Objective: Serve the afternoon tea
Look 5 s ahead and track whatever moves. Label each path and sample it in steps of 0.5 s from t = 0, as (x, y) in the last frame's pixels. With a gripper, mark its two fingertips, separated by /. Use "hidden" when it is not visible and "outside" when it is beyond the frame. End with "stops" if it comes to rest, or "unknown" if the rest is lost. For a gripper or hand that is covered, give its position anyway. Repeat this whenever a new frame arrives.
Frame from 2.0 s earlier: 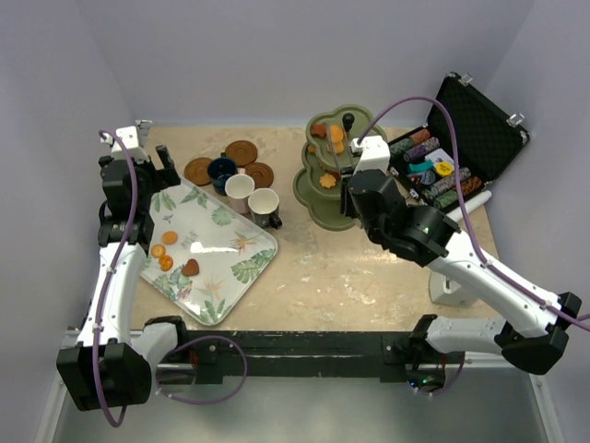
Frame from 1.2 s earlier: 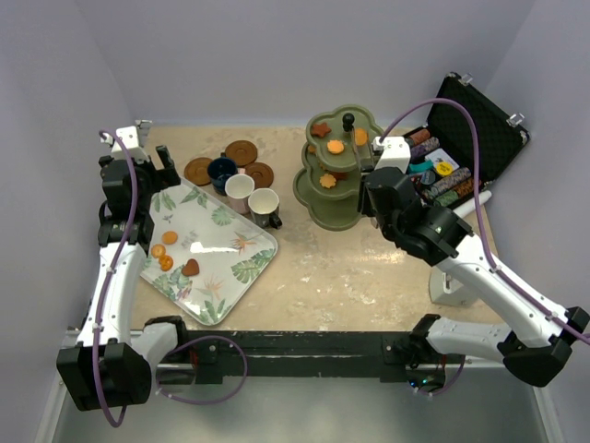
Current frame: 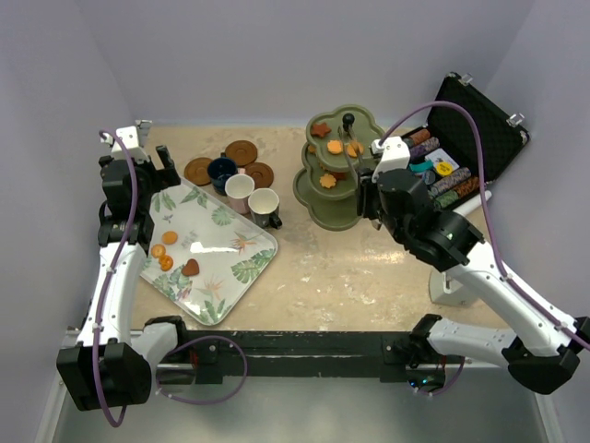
metal tongs: (360, 179) (323, 189) (255, 237) (220, 267) (220, 275) (221, 280) (220, 279) (217, 278) (217, 279) (218, 273) (254, 214)
brown heart cookie: (190, 268) (190, 268) (190, 268) (190, 268) (190, 268) (190, 268) (190, 268) (192, 268) (201, 269) (202, 263) (236, 193)
robot's right gripper: (358, 190)/(371, 187) (324, 206)/(335, 201) (249, 262)/(257, 253) (231, 285)/(240, 273) (234, 294)/(245, 279) (234, 297)/(244, 282) (234, 299)/(244, 285) (230, 297)/(239, 284) (232, 294)/(238, 285) (231, 286)/(235, 280) (259, 223)/(265, 218)

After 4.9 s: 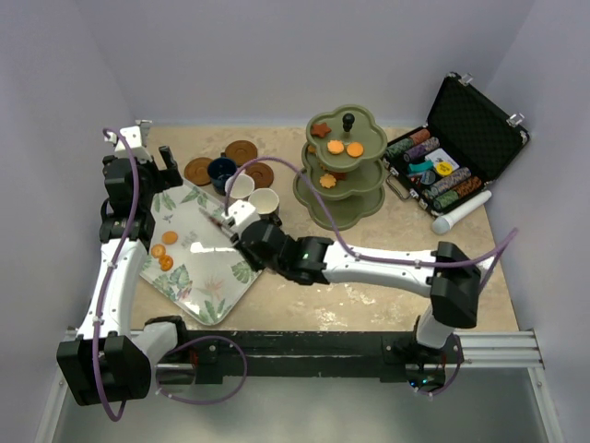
metal tongs: (235, 238) (310, 144) (358, 125) (360, 131) (362, 136) (363, 139) (366, 137) (354, 139) (290, 176) (242, 220) (197, 262)
brown heart cookie: (216, 221) (295, 108) (353, 87) (355, 97) (357, 109) (360, 123) (362, 134) stops
robot's right gripper: (245, 250)/(250, 245) (309, 154)/(317, 151) (357, 132)/(365, 131) (362, 138)/(370, 137) (359, 144)/(367, 143) (357, 144)/(369, 143) (362, 141)/(375, 140) (344, 145)/(358, 143) (274, 194)/(287, 187) (214, 262)/(223, 251) (209, 275)/(218, 263)

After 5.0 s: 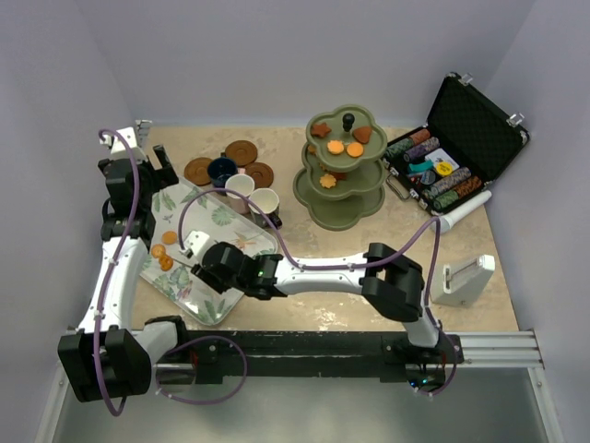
metal tongs: (197, 262) (194, 256) (190, 250) (192, 251) (195, 251) (207, 239) (250, 226) (297, 212) (308, 219) (316, 213) (313, 208)
round orange biscuit: (170, 237) (170, 237) (170, 237) (170, 237) (175, 236) (185, 218) (233, 202) (285, 183) (298, 193) (309, 190) (310, 192)
robot's right gripper: (210, 275)/(218, 263) (204, 265)/(213, 253) (200, 264)/(210, 252) (204, 264)/(212, 254) (207, 261)/(214, 253) (217, 249)/(225, 241) (250, 234)/(259, 227) (304, 219)/(314, 214) (312, 230)/(322, 226) (318, 223)/(328, 221) (316, 226)/(326, 223)

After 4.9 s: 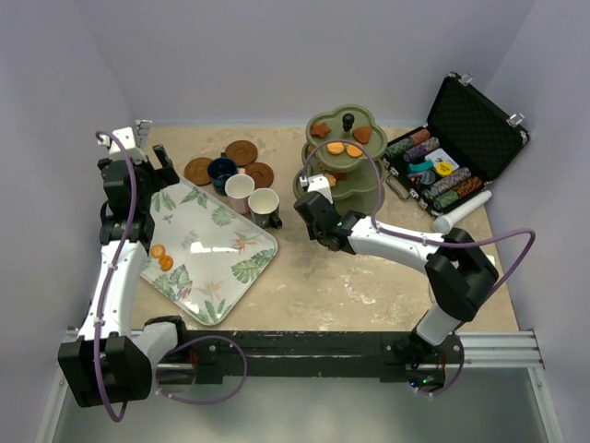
metal tongs: (313, 209) (309, 203) (304, 197) (278, 194) (217, 229) (183, 252) (170, 256) (168, 260) (169, 262) (172, 259) (182, 251)
robot's left gripper: (134, 169)/(169, 160) (134, 169)/(169, 160) (134, 169)/(169, 160) (134, 169)/(169, 160) (140, 166)/(174, 160) (153, 166)/(187, 162) (156, 165)/(189, 162) (157, 163)/(191, 160) (156, 164)/(190, 160) (155, 164)/(189, 160) (145, 166)/(179, 160)
robot's right gripper: (316, 226)/(326, 223) (312, 223)/(327, 220) (303, 210)/(316, 208) (290, 201)/(302, 197) (218, 241)/(228, 231) (193, 267)/(203, 253) (176, 267)/(186, 251) (174, 273)/(183, 257) (177, 271)/(185, 257) (177, 266)/(183, 256) (187, 259)/(194, 249)

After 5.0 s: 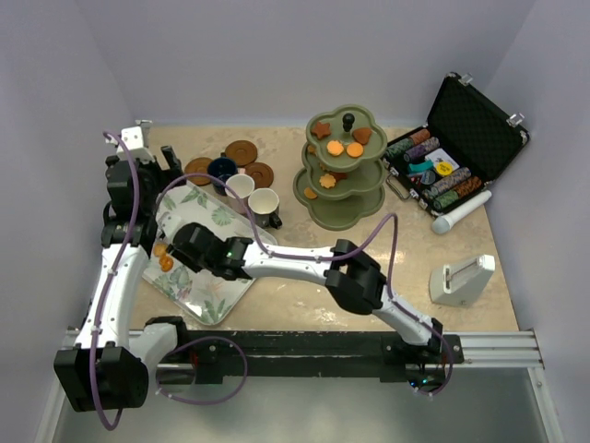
metal tongs: (183, 250) (200, 248) (229, 231) (281, 214) (310, 217) (326, 220) (342, 217) (342, 214) (340, 212) (334, 211) (323, 214)
tan cookie with dark centre: (159, 234) (176, 228) (206, 206) (265, 184) (298, 191) (317, 201) hidden hidden hidden hidden hidden
robot's left gripper: (143, 166)/(178, 160) (134, 169)/(169, 161) (130, 170)/(165, 161) (129, 171)/(164, 161) (132, 170)/(167, 161) (135, 170)/(170, 161) stops
robot's right gripper: (187, 256)/(194, 246) (211, 257)/(218, 247) (234, 242)/(243, 234) (289, 222)/(301, 218) (313, 228)/(324, 226) (324, 225)/(335, 224) (339, 226)/(350, 225) (338, 226)/(348, 225) (333, 223)/(347, 222) (330, 218)/(346, 218) (314, 228)/(328, 227)

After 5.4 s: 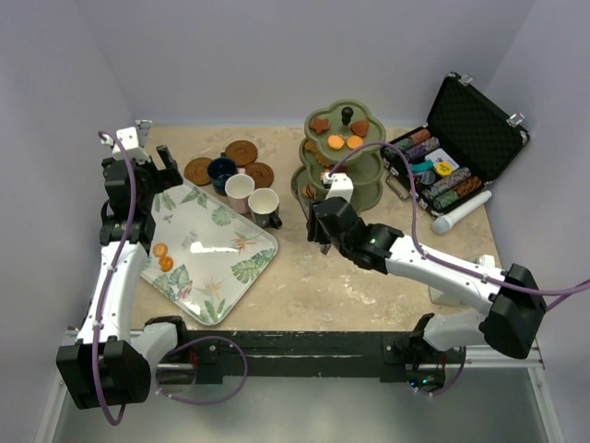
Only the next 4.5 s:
metal tongs: (314, 216) (287, 204) (254, 188) (224, 226) (211, 257) (196, 274) (192, 280) stops
robot's left gripper: (140, 169)/(174, 161) (140, 169)/(174, 161) (139, 169)/(173, 161) (139, 169)/(173, 162) (142, 202)/(174, 192) (130, 211)/(163, 199) stops
robot's right gripper: (309, 224)/(323, 222) (295, 211)/(310, 209) (256, 192)/(271, 186) (215, 259)/(226, 247) (216, 275)/(225, 261) (204, 283)/(212, 268) (199, 298)/(206, 282) (199, 290)/(206, 275) (200, 288)/(207, 273) (206, 293)/(213, 278)

